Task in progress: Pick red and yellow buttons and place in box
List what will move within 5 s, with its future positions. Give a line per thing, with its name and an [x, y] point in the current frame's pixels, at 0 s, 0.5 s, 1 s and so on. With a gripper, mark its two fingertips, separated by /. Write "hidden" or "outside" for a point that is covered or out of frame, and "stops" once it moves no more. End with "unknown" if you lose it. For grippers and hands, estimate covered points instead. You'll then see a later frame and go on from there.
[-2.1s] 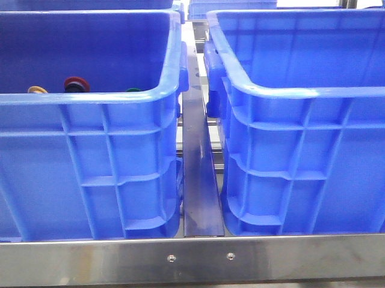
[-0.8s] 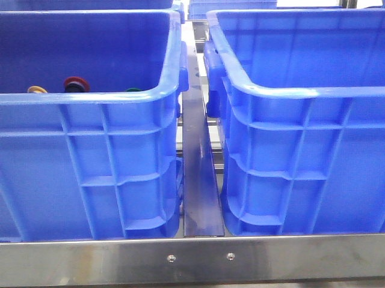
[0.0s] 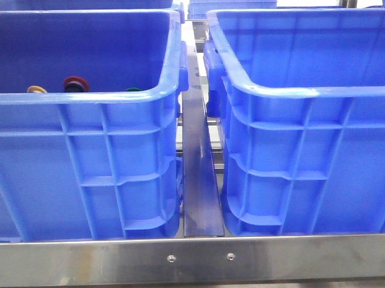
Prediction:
red push button: [75, 88] [75, 88] [75, 88] [76, 88] [76, 88] [77, 88] [91, 41] hidden hidden hidden hidden
left gripper: outside [26, 56]/[70, 55] [33, 72]/[76, 72] [43, 87]/[81, 87] [50, 93]/[82, 92] [56, 99]/[84, 97] [69, 55]/[97, 58] outside outside outside outside

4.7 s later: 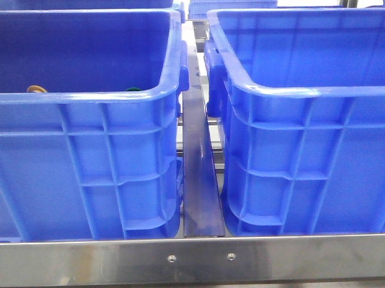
red push button: hidden hidden hidden hidden hidden hidden [355, 58] [318, 82] [311, 86] stops
right gripper: outside outside outside outside outside outside [342, 50]/[360, 57] [301, 77]/[320, 80] [294, 81]/[323, 84] [303, 68]/[343, 71] [346, 10]/[384, 11]

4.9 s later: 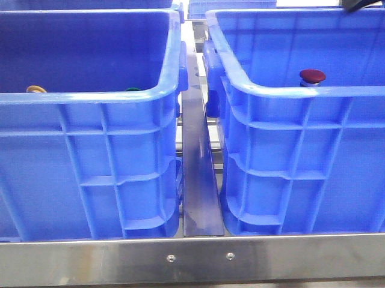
yellow push button: [33, 98] [33, 98] [33, 98] [33, 98] [33, 98] [33, 98] [33, 98] [18, 58] [1, 8] hidden hidden
left gripper: outside outside outside outside [0, 83]/[29, 83] [1, 106]/[25, 106] [4, 113]/[30, 111] [2, 67]/[21, 65] [0, 11]/[7, 11] outside outside

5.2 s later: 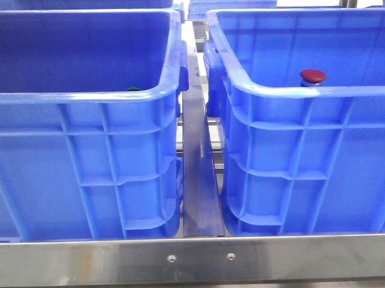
right gripper: outside outside outside outside outside outside outside [359, 80]/[379, 83] [359, 82]/[383, 85] [360, 63]/[384, 67] outside

